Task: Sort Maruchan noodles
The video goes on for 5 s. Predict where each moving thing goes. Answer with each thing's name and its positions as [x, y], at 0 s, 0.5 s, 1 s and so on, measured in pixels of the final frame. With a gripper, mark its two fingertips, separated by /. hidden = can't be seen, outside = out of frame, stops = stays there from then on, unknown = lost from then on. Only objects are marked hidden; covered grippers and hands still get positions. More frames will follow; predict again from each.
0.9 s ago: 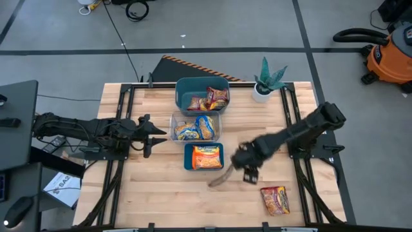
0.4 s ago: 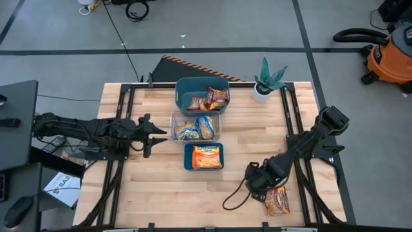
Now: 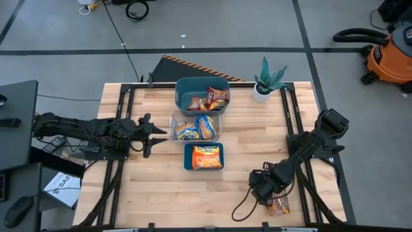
dark red Maruchan noodle packet: [275, 200] [275, 200] [256, 182] [234, 149] [214, 112] [200, 97] [202, 97] [200, 95] [199, 94] stops
robot's left gripper: [167, 133]/[168, 140] [167, 134]/[167, 140] [167, 134]/[167, 140] [167, 132]/[168, 138] [167, 132]/[168, 138] [167, 131]/[168, 137] [167, 131]/[168, 137] [165, 126]/[166, 132] [160, 126]/[161, 131] stops
robot's right gripper: [262, 192]/[263, 182] [261, 191]/[262, 186] [255, 182]/[256, 182] [235, 141]/[235, 140] [214, 97]/[214, 97] [199, 82]/[199, 82] [198, 87]/[199, 83] [207, 90]/[208, 84] [227, 103]/[229, 98] [246, 110]/[248, 105] [250, 112]/[252, 108]

